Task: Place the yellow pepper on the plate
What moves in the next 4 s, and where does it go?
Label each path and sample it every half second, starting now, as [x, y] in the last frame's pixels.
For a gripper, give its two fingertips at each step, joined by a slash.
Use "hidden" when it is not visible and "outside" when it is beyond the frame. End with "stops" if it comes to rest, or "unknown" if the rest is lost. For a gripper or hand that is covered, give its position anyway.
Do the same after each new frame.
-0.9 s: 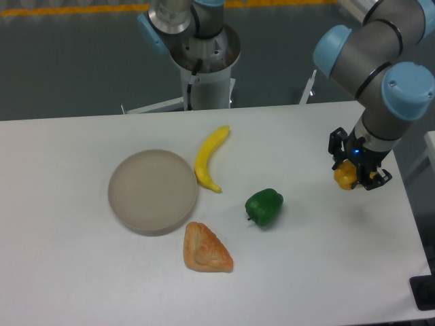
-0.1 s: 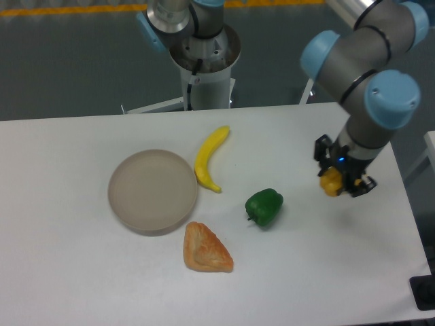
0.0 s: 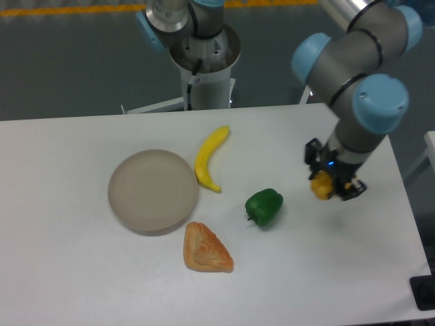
yellow pepper: [328, 184] [249, 194] [184, 187] [162, 183] [158, 184] [154, 186] stops
gripper: [320, 189]/[317, 186] [239, 197]/[237, 194] [166, 191]/[164, 189] [149, 189]/[145, 185] [156, 199]/[135, 171] [219, 200]/[190, 175] [296, 187]/[266, 161] [332, 185]/[305, 157] [332, 187]/[307, 158]

